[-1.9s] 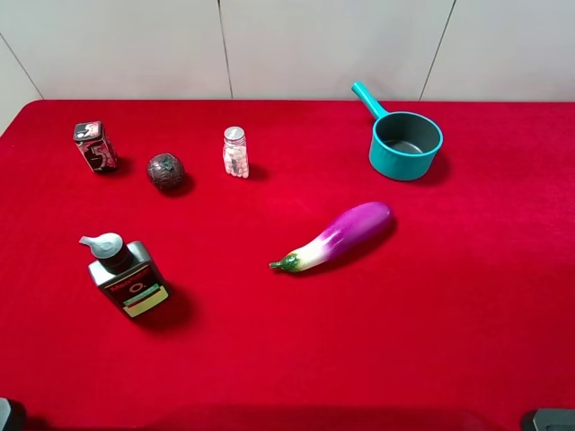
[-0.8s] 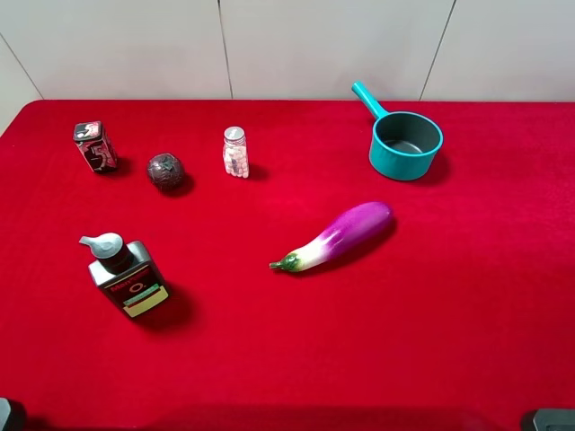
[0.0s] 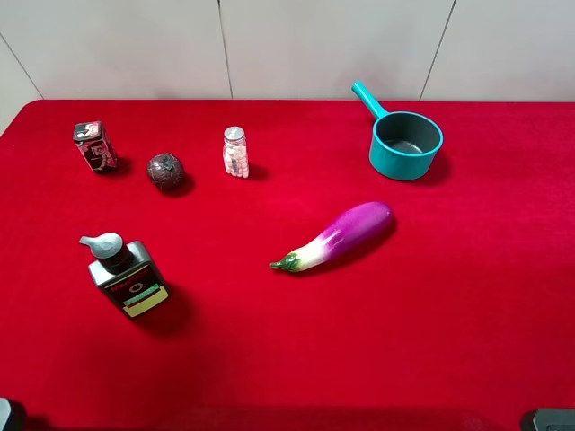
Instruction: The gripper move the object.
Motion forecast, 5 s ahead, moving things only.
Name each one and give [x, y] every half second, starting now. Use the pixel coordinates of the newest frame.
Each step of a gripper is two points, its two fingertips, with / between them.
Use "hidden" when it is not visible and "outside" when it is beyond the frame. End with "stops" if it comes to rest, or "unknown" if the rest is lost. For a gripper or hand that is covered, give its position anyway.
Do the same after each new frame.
black and pink gum container: [95, 147] [95, 147] [95, 147] [95, 147] [95, 147] [95, 147] [95, 147] [95, 147] [94, 147] [93, 146] [72, 117]
black robot gripper: outside [0, 65]/[2, 57] [0, 86]/[57, 83] [13, 104]/[78, 101] [26, 122]/[98, 119] [44, 135]/[110, 132] [67, 165]/[126, 163] [77, 164]/[124, 163] [86, 164]/[120, 164] [90, 164]/[116, 163] [68, 135]/[100, 134]

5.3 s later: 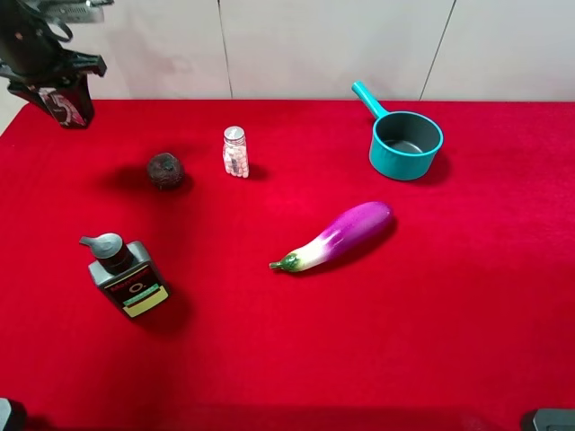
black and pink gum container: [61, 101] [34, 67] [50, 49] [126, 58] [183, 71] [245, 93] [319, 138] [370, 188] [407, 233] [411, 252] [405, 262]
black robot gripper: [56, 119]/[92, 118] [31, 86]/[71, 85] [50, 69]/[91, 68] [128, 76]/[165, 77] [185, 88]/[220, 92] [244, 107]/[277, 114] [314, 149]/[344, 159] [362, 196]/[391, 211] [394, 238]/[422, 260] [397, 256]/[426, 279] [391, 266]/[417, 289]

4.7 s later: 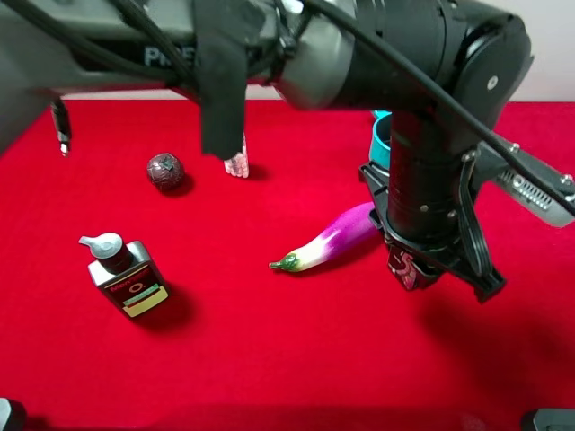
black robot gripper: [397, 266]/[425, 288] [386, 267]/[410, 289] [388, 263]/[413, 285] [391, 265]/[417, 287] [385, 253]/[425, 289] [379, 241]/[434, 292] [397, 218]/[457, 272] [433, 189]/[510, 251] [449, 149]/[540, 216] [396, 118]/[485, 195] [315, 103]/[380, 182]

